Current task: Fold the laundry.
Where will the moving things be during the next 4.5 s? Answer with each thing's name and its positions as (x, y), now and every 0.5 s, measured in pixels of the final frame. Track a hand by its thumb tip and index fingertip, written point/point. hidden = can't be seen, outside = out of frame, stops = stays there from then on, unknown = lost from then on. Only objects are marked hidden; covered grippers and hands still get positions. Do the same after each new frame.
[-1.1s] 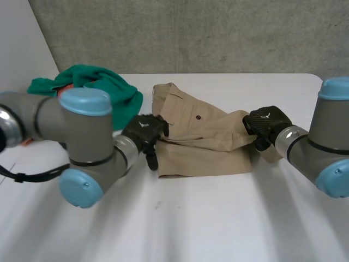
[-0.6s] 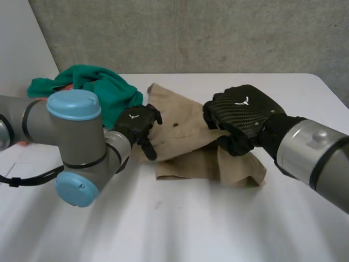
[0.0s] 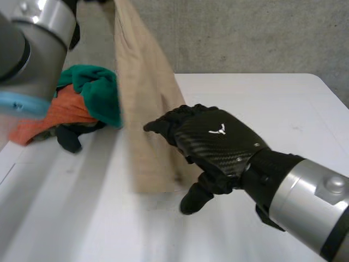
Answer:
khaki shorts: (154, 106) (164, 126) (174, 145) (184, 165) (192, 100) (195, 65) (186, 97) (180, 141) (180, 144) (200, 173)
left black robot hand: outside outside outside (156, 164)/(172, 141) (127, 58)/(140, 46) outside (146, 194)/(154, 171) (138, 182)/(148, 154) (136, 179)/(146, 156) (125, 228)/(147, 203)
right black robot hand: (185, 210)/(145, 128) (209, 201)/(180, 141) (233, 192)/(214, 153) (256, 183)/(249, 166) (285, 63)/(282, 49) outside (247, 160)/(242, 148) (254, 166)/(247, 154) (261, 168)/(253, 157) (288, 213)/(268, 202)

